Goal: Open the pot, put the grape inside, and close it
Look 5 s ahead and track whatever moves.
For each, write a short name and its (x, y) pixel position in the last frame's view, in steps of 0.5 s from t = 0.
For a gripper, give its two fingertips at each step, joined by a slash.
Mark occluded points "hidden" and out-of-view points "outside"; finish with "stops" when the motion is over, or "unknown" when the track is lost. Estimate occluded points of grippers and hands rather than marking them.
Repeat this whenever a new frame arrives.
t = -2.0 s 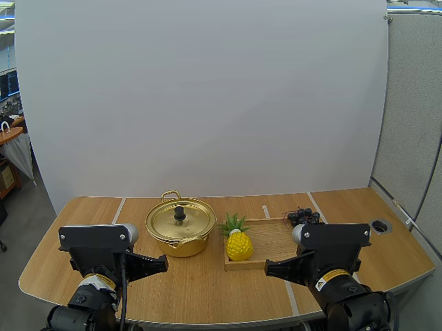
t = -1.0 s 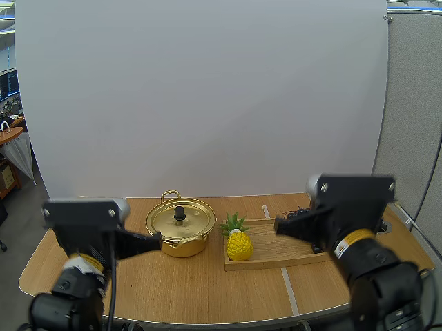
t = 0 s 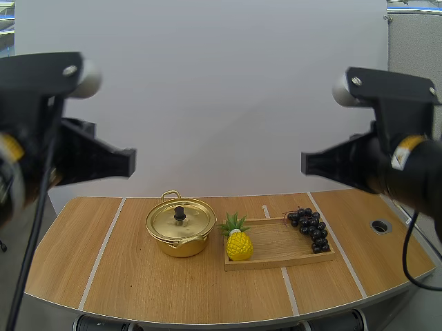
gold pot lid with black knob: (180, 219) (180, 219) (180, 219) (180, 219) (180, 219) (180, 219) (180, 219) (182, 219) (175, 169) (162, 87) (149, 4)
left gripper: (82, 129)/(89, 130) (118, 146)/(124, 147) (143, 163)/(153, 161) (153, 177)/(163, 174) (170, 195)/(176, 192) (177, 208)/(187, 209) (176, 217)/(191, 220) (178, 218)/(188, 218) outside outside outside
right gripper: (352, 139)/(357, 138) (324, 165)/(329, 165) (313, 176)/(323, 175) (299, 175)/(339, 172) (299, 175)/(339, 172) (298, 172)/(338, 169) (298, 170)/(338, 168) (296, 169)/(337, 168) (297, 172)/(337, 169) (299, 177)/(337, 172) (301, 181)/(338, 175)

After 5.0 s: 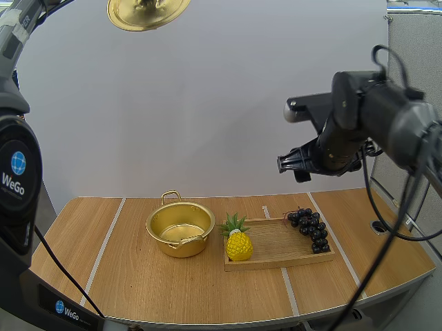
bunch of dark grapes: (309, 228) (309, 228) (309, 228) (310, 229) (310, 230) (311, 230) (306, 213) (265, 193) (208, 187) (187, 203) (185, 216)
right gripper: (301, 181)/(338, 175) (307, 193)/(338, 188) (310, 205)/(337, 199) (308, 214)/(330, 208) (305, 223)/(323, 218) (303, 232)/(316, 228) (295, 212)/(308, 208) (250, 189)/(265, 186) (190, 183)/(205, 180) (170, 199)/(184, 195) (170, 215)/(183, 211)

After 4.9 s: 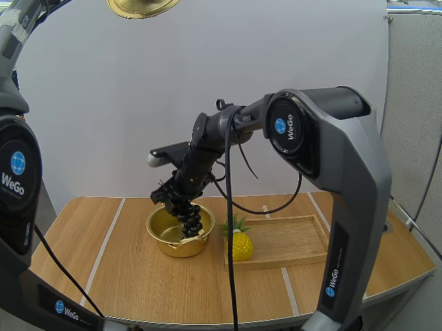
gold pot lid with black knob: (144, 1) (144, 1) (144, 1) (144, 1) (144, 1) (144, 1) (144, 1) (144, 1) (144, 1) (144, 1) (147, 12)
bunch of dark grapes: (184, 214) (186, 222) (184, 226) (180, 228) stops
right gripper: (170, 212)/(183, 209) (173, 223)/(185, 220) (173, 232)/(185, 228) (165, 235)/(195, 227) (165, 220)/(192, 210) (167, 208)/(190, 197) (182, 203)/(186, 202) (198, 205)/(204, 204) (219, 218)/(225, 221) (239, 230)/(249, 240) (251, 238)/(269, 255)

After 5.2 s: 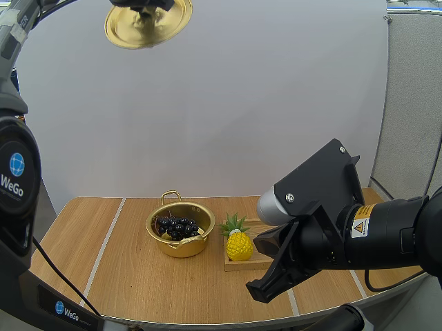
gold pot lid with black knob: (148, 19) (155, 67) (167, 143) (173, 188) (176, 210) (180, 217) stops
left gripper: (142, 16)/(149, 15) (149, 65)/(157, 63) (161, 141)/(169, 140) (169, 186)/(176, 185) (173, 207)/(180, 206) (177, 215)/(184, 214) (176, 217)/(189, 220) (176, 207)/(192, 214) (166, 164)/(185, 167) (138, 145)/(168, 136) (105, 154)/(150, 134)
right gripper: (256, 241)/(278, 261) (256, 241)/(278, 261) (257, 241)/(278, 261) (257, 241)/(278, 261) (257, 241)/(278, 261) (257, 241)/(278, 261) (257, 241)/(278, 261) (257, 241)/(278, 261) (257, 241)/(279, 261) (260, 239)/(282, 260) (265, 235)/(290, 258)

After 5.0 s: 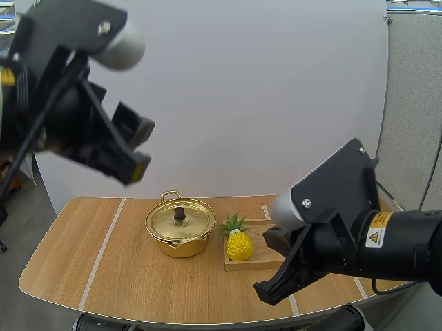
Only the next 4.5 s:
left gripper: (104, 148)/(149, 129) (131, 233)/(158, 212) (133, 231)/(144, 225) (121, 161)/(128, 161) (122, 200)/(127, 201) (124, 211)/(130, 212) (122, 227)/(128, 227) (120, 240)/(125, 241) (117, 243)/(122, 243) (114, 246)/(119, 246)
right gripper: (265, 235)/(289, 259) (269, 228)/(296, 250) (278, 191)/(299, 207) (300, 189)/(306, 189) (299, 225)/(304, 224) (294, 237)/(299, 236) (293, 243)/(298, 242) (293, 248)/(298, 248) stops

